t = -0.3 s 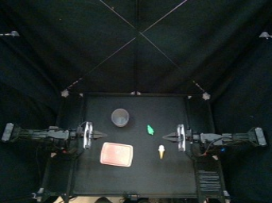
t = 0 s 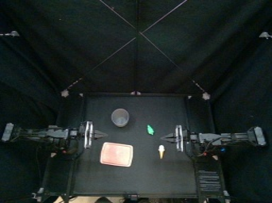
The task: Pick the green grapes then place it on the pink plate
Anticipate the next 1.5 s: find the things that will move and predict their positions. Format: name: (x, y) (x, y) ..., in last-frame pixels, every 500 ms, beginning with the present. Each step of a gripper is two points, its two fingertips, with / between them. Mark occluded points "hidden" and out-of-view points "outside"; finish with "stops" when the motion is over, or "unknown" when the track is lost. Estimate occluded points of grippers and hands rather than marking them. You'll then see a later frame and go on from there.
right gripper: (160, 139)/(160, 138) (155, 131)/(155, 129) (152, 128)/(153, 125) (148, 131)/(150, 126)

